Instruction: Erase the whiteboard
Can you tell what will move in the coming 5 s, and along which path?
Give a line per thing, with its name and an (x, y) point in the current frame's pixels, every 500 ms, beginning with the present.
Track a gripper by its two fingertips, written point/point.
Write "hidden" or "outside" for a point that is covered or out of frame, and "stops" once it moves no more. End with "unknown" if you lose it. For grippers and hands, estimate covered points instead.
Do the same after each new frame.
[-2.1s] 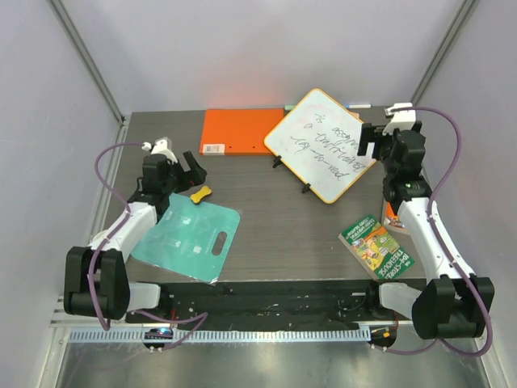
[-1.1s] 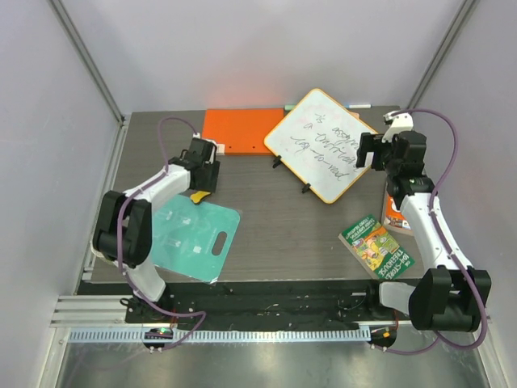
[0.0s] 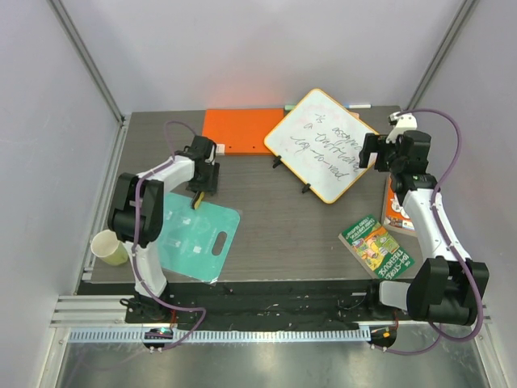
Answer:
yellow bone-shaped eraser: (198, 199) (195, 198) (189, 197) (188, 197) (188, 197) (193, 196) (217, 185) (258, 164) (278, 158) (281, 154) (281, 155)
robot's left gripper: (198, 192)/(212, 193) (189, 175)/(197, 175) (189, 192)/(203, 192) (182, 201)/(202, 201) (183, 197)/(200, 195) (193, 194)/(196, 193) (207, 188)/(208, 188) (267, 155)/(269, 155) (284, 152)/(285, 152) stops
robot's right gripper: (362, 154)/(391, 154) (361, 155)/(390, 155) (361, 157)/(389, 158) (358, 160)/(386, 161) (358, 159)/(385, 159) (359, 159)/(386, 159) (371, 159)/(399, 161) (386, 145)/(414, 146) (390, 131)/(405, 135) (371, 135)/(382, 138) (367, 140)/(369, 141)

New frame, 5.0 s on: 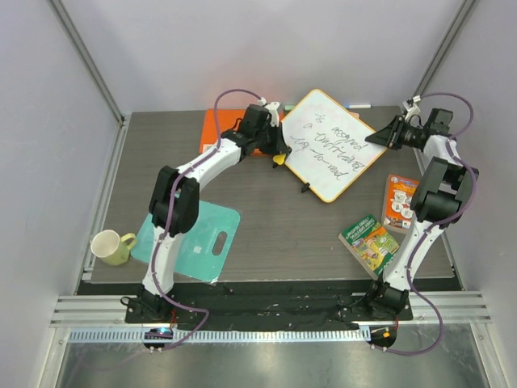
yellow bone-shaped eraser: (281, 155) (288, 153) (288, 140) (295, 137) (318, 150) (333, 157) (317, 145) (305, 124) (328, 139) (359, 167) (340, 173)
robot's left gripper: (286, 150)/(287, 150) (294, 148)/(295, 148) (289, 133)/(290, 133) (296, 126)/(297, 126) (319, 146)/(320, 146) (340, 156)/(341, 156) (300, 139)/(301, 139) (308, 120)/(309, 120) (333, 138)/(335, 138) (364, 166)/(365, 166) (344, 172)/(345, 172)

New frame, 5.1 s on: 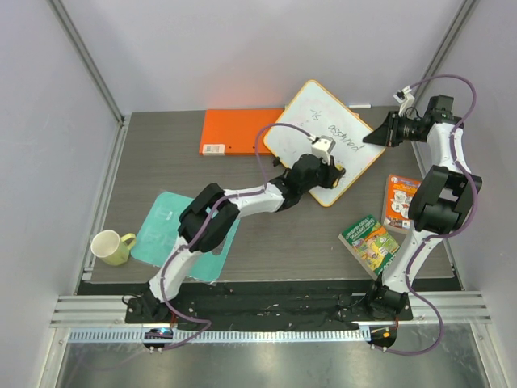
yellow bone-shaped eraser: (337, 175) (300, 159) (280, 148) (297, 148) (325, 157) (338, 169) (337, 177) (334, 189) (328, 175) (328, 156) (328, 161)
robot's left gripper: (337, 170)/(338, 170) (300, 154)/(301, 154) (280, 140)/(281, 140) (302, 143)/(303, 143) (331, 154)/(332, 154) (341, 166)/(343, 167) (341, 177)/(342, 177) (333, 187)/(335, 187) (331, 179)/(332, 179) (324, 148)/(325, 148) (330, 157)/(331, 158)

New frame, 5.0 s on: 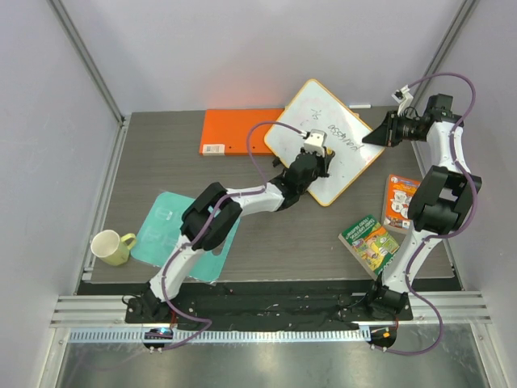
yellow bone-shaped eraser: (328, 159) (325, 178) (327, 182) (346, 172) (356, 159) (347, 145) (312, 123) (325, 133) (353, 158) (361, 162) (339, 143)
robot's left gripper: (330, 157)/(331, 157) (327, 176)/(328, 176) (330, 179)/(331, 179) (348, 166)/(349, 166) (358, 152)/(360, 152) (351, 141)/(352, 141) (307, 116)/(308, 116) (332, 126)/(333, 126) (361, 156)/(363, 157) (368, 160)/(370, 161) (339, 137)/(340, 138)

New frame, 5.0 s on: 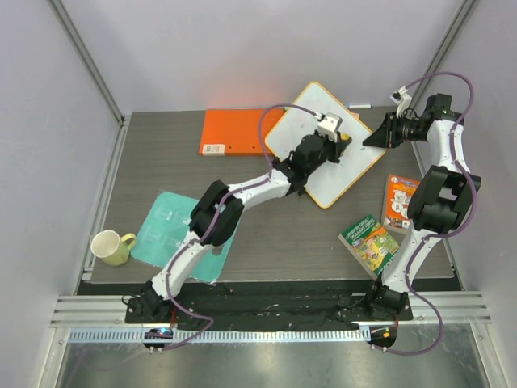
yellow bone-shaped eraser: (343, 145) (312, 119) (307, 116) (337, 126) (318, 123) (298, 122) (321, 128) (321, 120) (305, 122) (311, 123) (315, 120)
robot's left gripper: (343, 140)/(344, 140) (308, 113)/(309, 113) (309, 113)/(310, 113) (348, 126)/(349, 126) (317, 111)/(318, 111) (296, 121)/(297, 121) (327, 122)/(328, 122) (326, 115)/(327, 115) (296, 121)/(298, 121) (322, 120)/(323, 120) (317, 114)/(318, 114)

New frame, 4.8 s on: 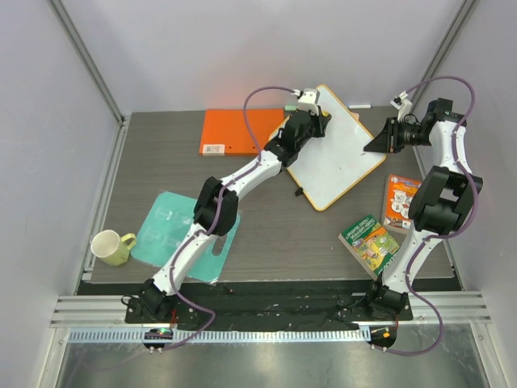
yellow bone-shaped eraser: (323, 123) (306, 118) (324, 124) (319, 123) (314, 121) (317, 123) (315, 124) (315, 126) (314, 125) (310, 123) (317, 130)
robot's left gripper: (325, 118)/(326, 118) (303, 113)/(304, 113) (329, 119)/(330, 119) (325, 118)/(326, 119) (305, 115)/(306, 115) (323, 119)/(324, 119) (311, 115)/(312, 115) (316, 118)/(318, 118) (321, 119)/(323, 120) (302, 113)/(304, 114) (321, 120)/(322, 120)

